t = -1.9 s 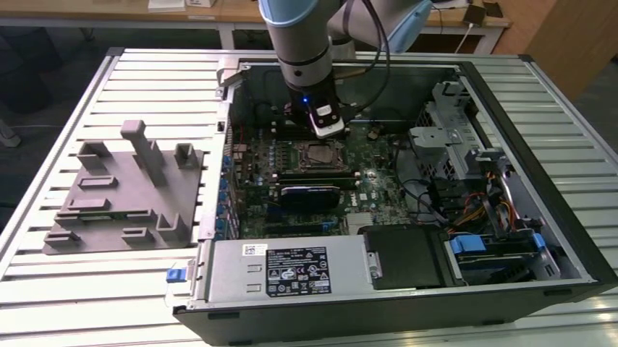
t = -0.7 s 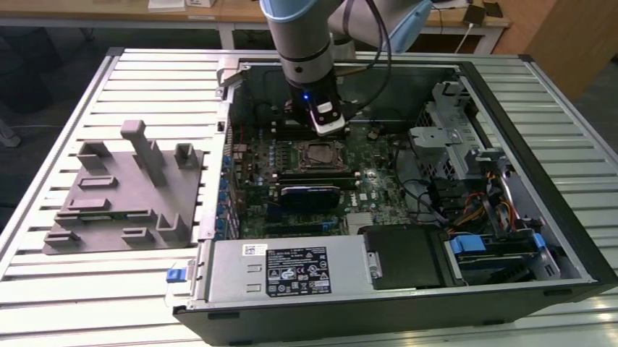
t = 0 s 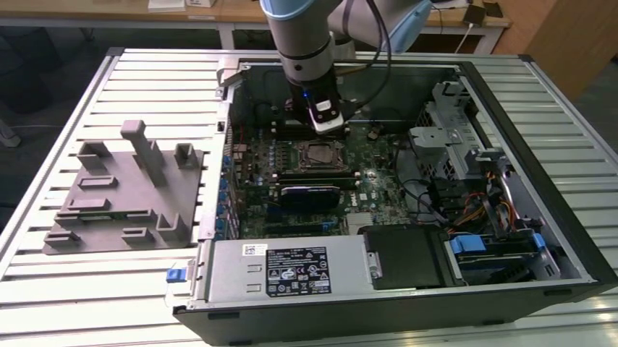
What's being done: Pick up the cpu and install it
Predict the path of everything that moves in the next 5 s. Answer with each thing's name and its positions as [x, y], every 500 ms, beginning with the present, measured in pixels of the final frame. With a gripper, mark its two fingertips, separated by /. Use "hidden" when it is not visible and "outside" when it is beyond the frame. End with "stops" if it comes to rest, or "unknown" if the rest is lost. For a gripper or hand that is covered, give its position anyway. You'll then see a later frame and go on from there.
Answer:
gripper: [325, 139]/[325, 139] [325, 138]/[325, 138] [325, 139]/[325, 139] [325, 141]/[325, 141] [325, 142]/[325, 142] [325, 142]/[325, 142] [325, 141]/[325, 140] [325, 138]/[325, 138] [326, 134]/[325, 134] [326, 128]/[326, 128] [327, 126]/[326, 126]

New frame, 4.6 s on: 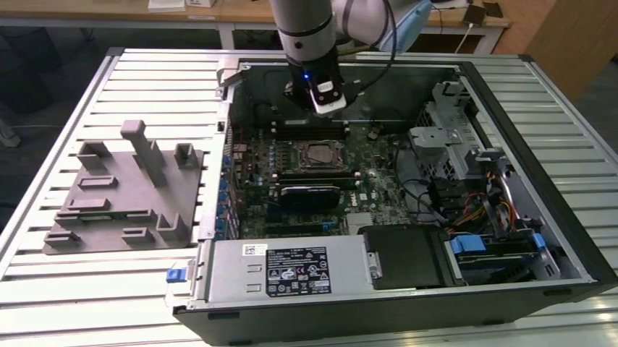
gripper: [327, 127]/[326, 127] [327, 126]/[326, 126] [327, 127]/[327, 126] [325, 130]/[325, 130] [323, 135]/[323, 135] [323, 139]/[323, 139] [323, 143]/[322, 143] [319, 146]/[319, 146] stops

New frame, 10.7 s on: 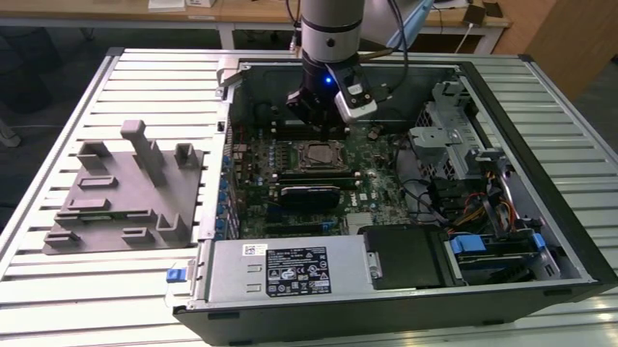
gripper: [325, 142]/[325, 142] [325, 145]/[325, 144] [326, 148]/[325, 148] [326, 153]/[326, 153] [326, 157]/[326, 157] [325, 160]/[325, 160] [323, 161]/[322, 161] [319, 164]/[318, 164] [315, 165]/[315, 165] [312, 166]/[312, 166] [311, 168]/[311, 168]

